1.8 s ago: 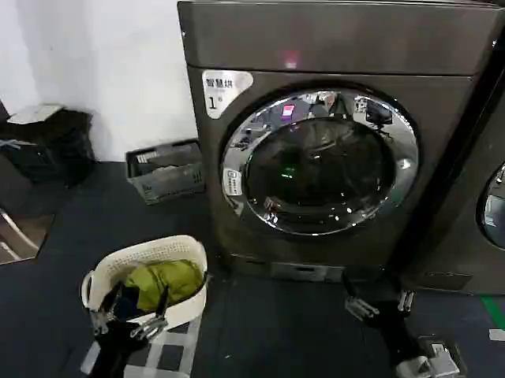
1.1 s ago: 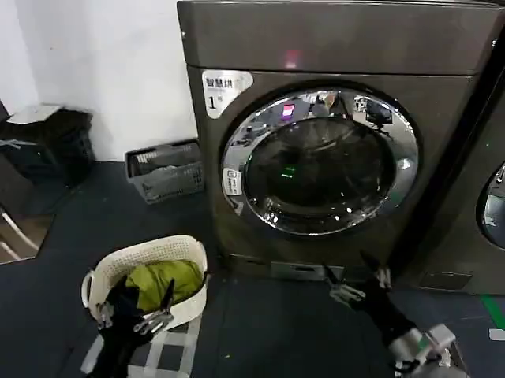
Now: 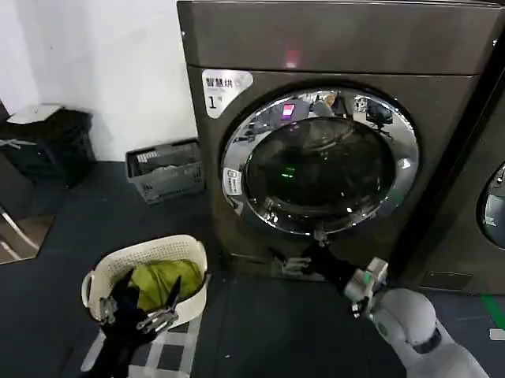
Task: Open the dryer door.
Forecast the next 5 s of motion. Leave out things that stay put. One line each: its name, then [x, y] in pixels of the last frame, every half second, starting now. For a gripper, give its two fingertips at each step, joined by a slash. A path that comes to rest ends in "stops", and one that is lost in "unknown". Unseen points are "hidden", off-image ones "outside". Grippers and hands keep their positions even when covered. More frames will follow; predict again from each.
round glass dryer door with chrome rim: [320, 161] [320, 161] [320, 161] [320, 161] [320, 161] [320, 161] [319, 161] [319, 162] [319, 162] [317, 168] [316, 175]
left gripper: [133, 269]/[180, 275] [135, 268]/[182, 276] [136, 270]/[184, 277] [136, 269]/[183, 277] [135, 268]/[183, 277] [135, 268]/[183, 277] [136, 269]/[183, 277] [135, 269]/[183, 277] [135, 269]/[182, 277] [127, 266]/[174, 273] [112, 261]/[159, 265]
right gripper: [267, 247]/[301, 223] [256, 235]/[289, 210] [247, 227]/[279, 202] [240, 223]/[271, 197] [234, 218]/[264, 193] [227, 212]/[256, 187] [220, 207]/[249, 183] [215, 206]/[245, 180] [210, 204]/[241, 178] [212, 223]/[239, 188] [216, 242]/[238, 198]

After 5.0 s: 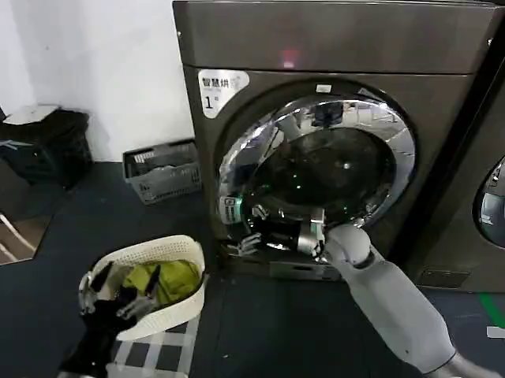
round glass dryer door with chrome rim: [316, 175] [319, 182] [323, 188] [327, 194] [330, 199] [333, 204] [335, 209] [336, 209] [336, 209] [347, 220] [372, 238]
left gripper: [112, 261]/[159, 265] [95, 232]/[138, 237] [107, 218]/[145, 226] [118, 203]/[153, 214] [134, 197]/[165, 210] [153, 196]/[182, 211] [171, 196]/[199, 212] [206, 201]/[232, 223] [241, 207]/[265, 234] [269, 220]/[291, 250] [293, 235]/[318, 265]
right gripper: [216, 242]/[238, 198] [230, 261]/[243, 210] [243, 282]/[252, 225] [257, 302]/[261, 239] [271, 316]/[273, 251] [287, 326]/[286, 261] [302, 335]/[298, 272] [339, 318]/[346, 265] [375, 300]/[393, 258] [421, 285]/[446, 253] outside

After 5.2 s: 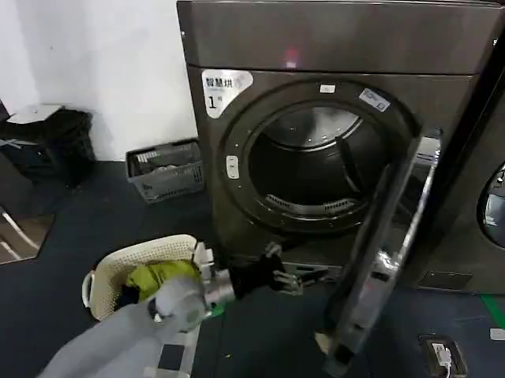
round glass dryer door with chrome rim: [384, 246] [409, 251] [434, 257] [457, 259] [470, 259] [479, 258] [487, 256] [491, 255] stops
left gripper: [304, 240]/[330, 270] [336, 243]/[362, 277] [367, 247]/[394, 285] [396, 255]/[424, 295] [418, 254]/[449, 295] [430, 250]/[462, 289] [441, 246]/[475, 284] [434, 241]/[465, 277] [427, 240]/[457, 275] [424, 229]/[455, 263] [435, 219]/[470, 255]

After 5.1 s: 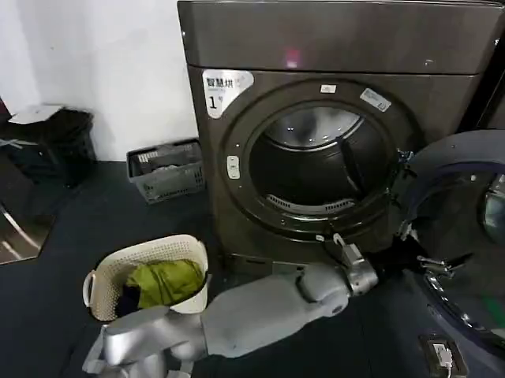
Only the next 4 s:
left gripper: [438, 217]/[473, 254] [450, 212]/[491, 255] [395, 211]/[430, 253] [329, 218]/[361, 258] [272, 232]/[295, 270] [215, 246]/[229, 282] [163, 257]/[170, 293] [131, 261]/[139, 297] [119, 261]/[124, 298]

